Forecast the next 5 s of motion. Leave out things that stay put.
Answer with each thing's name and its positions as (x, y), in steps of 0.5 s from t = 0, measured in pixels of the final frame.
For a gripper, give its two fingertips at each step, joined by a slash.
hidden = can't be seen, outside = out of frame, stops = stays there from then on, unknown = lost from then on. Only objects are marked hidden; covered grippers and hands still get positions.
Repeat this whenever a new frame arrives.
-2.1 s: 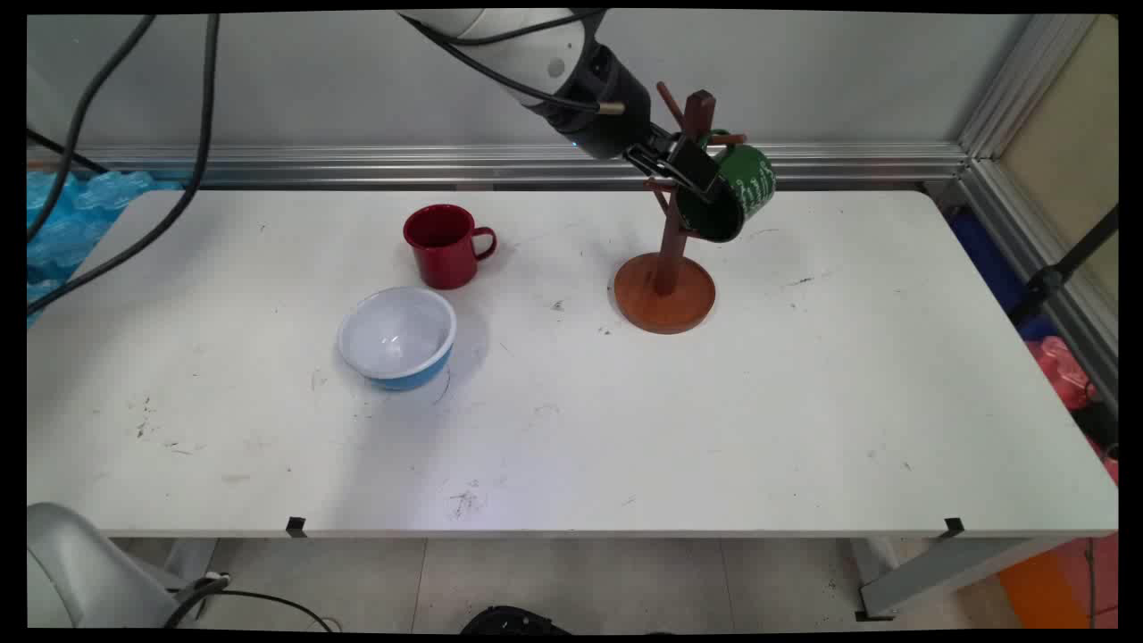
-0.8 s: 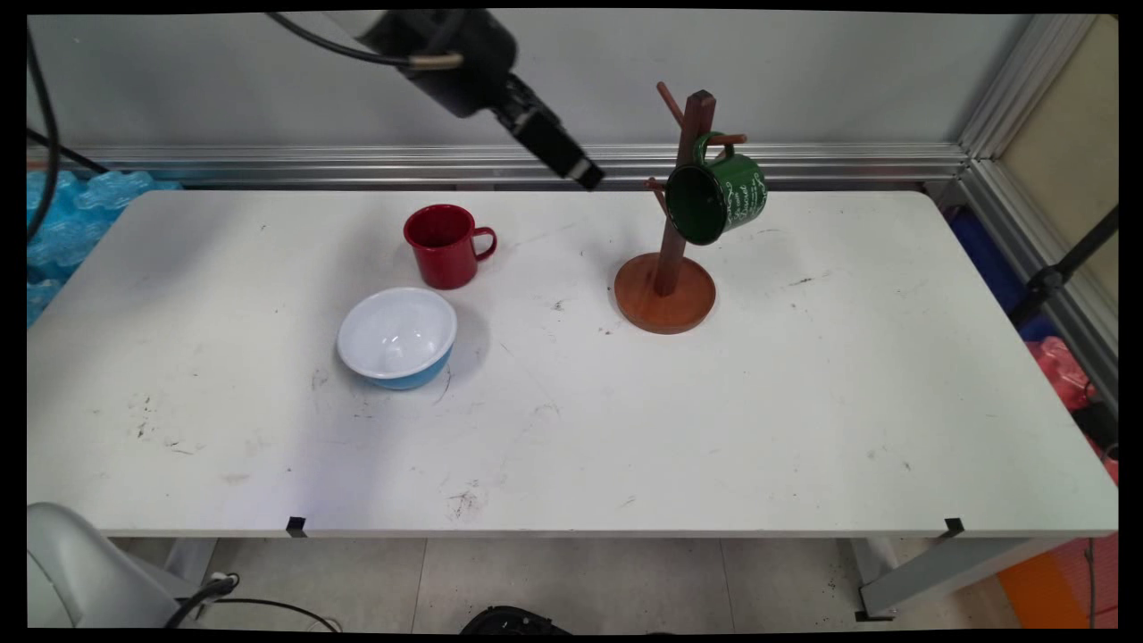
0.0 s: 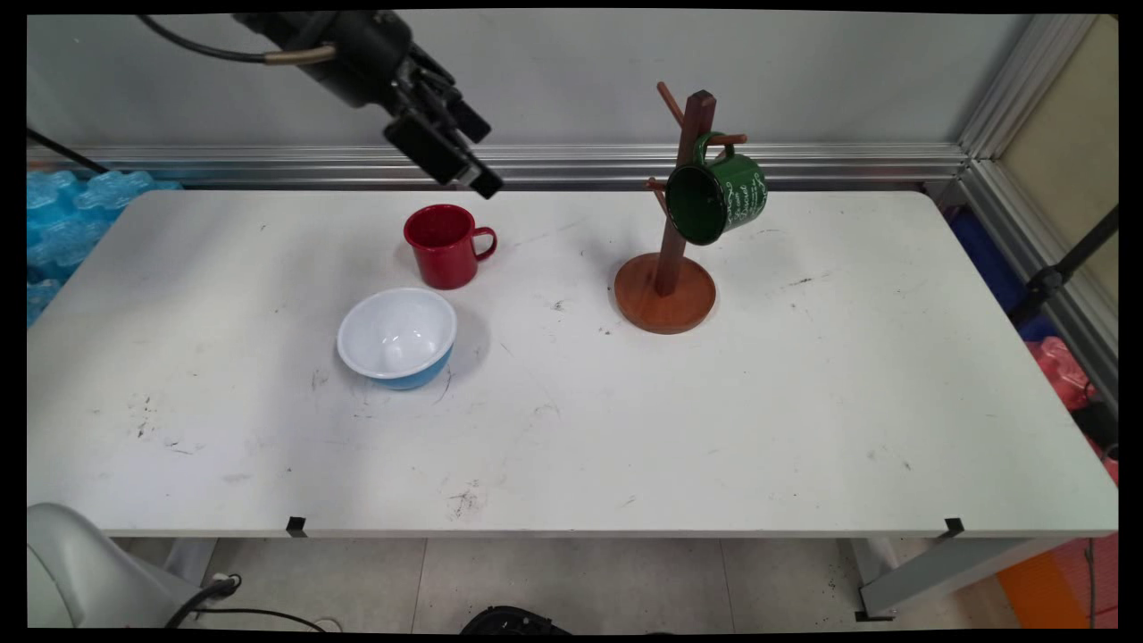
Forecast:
black robot gripper: (497, 189)/(484, 134) (463, 194)/(459, 136) (447, 196)/(446, 136) (460, 191)/(458, 132) (552, 186)/(531, 135) (647, 195)/(628, 171) (714, 204)/(691, 190) (749, 211)/(717, 191) (755, 215)/(724, 193) (761, 218)/(730, 195) (764, 218)/(736, 197)

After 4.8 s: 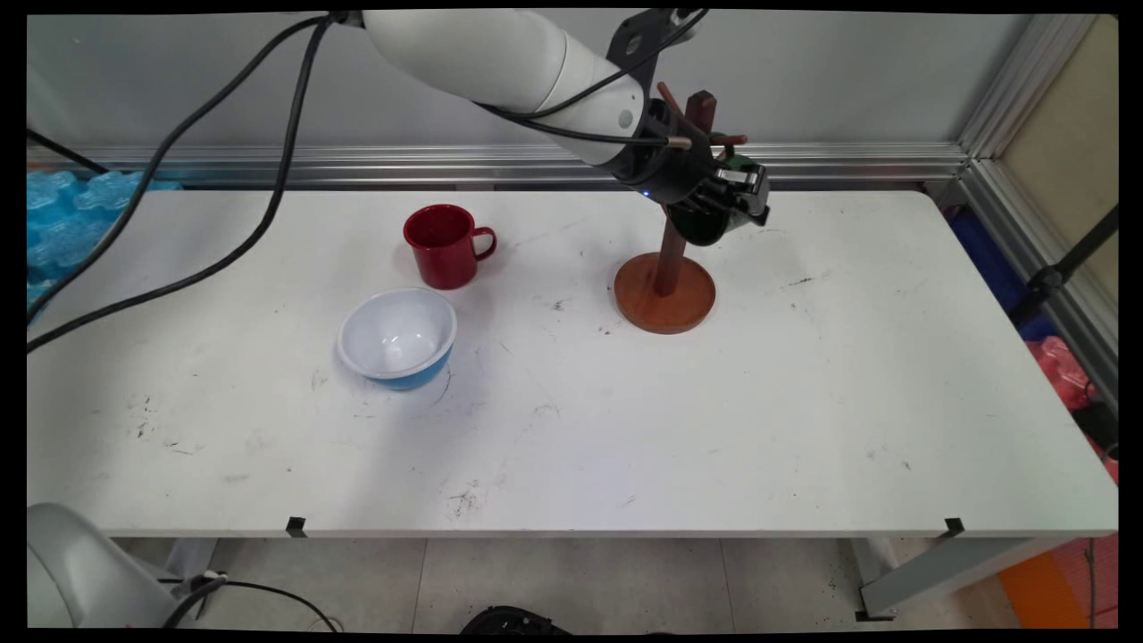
green mug: (718, 197) (721, 197) (723, 197) (730, 196) (742, 194) (752, 189) (764, 189) (772, 200) (732, 234) (653, 281) (564, 327)
black robot gripper: (764, 220)/(734, 197) (762, 216)/(739, 198) (760, 213)/(743, 199) (763, 209)/(751, 200) (776, 205)/(766, 197) (786, 200)/(776, 193) (800, 202)/(789, 195) (806, 215)/(796, 207) (756, 254)/(751, 244) (661, 312)/(662, 301) (554, 363)/(561, 352)

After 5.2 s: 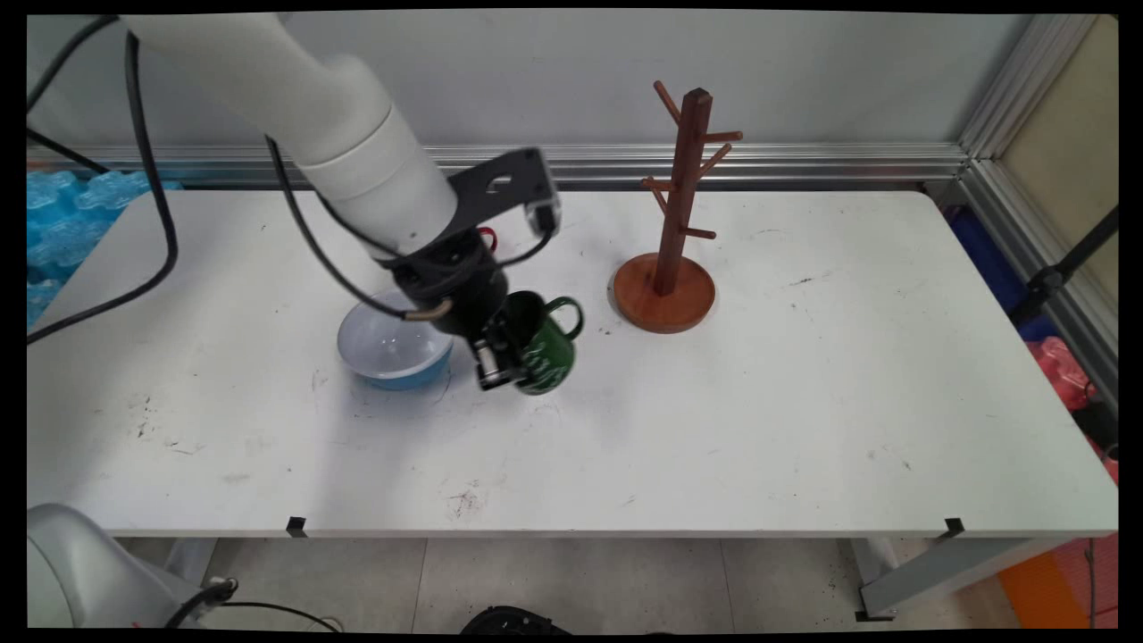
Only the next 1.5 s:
green mug: (534, 341) (481, 369) (463, 389) (461, 401)
black robot gripper: (518, 377)/(527, 366) (461, 405)/(470, 394) (441, 427)/(450, 416) (452, 454)/(460, 409)

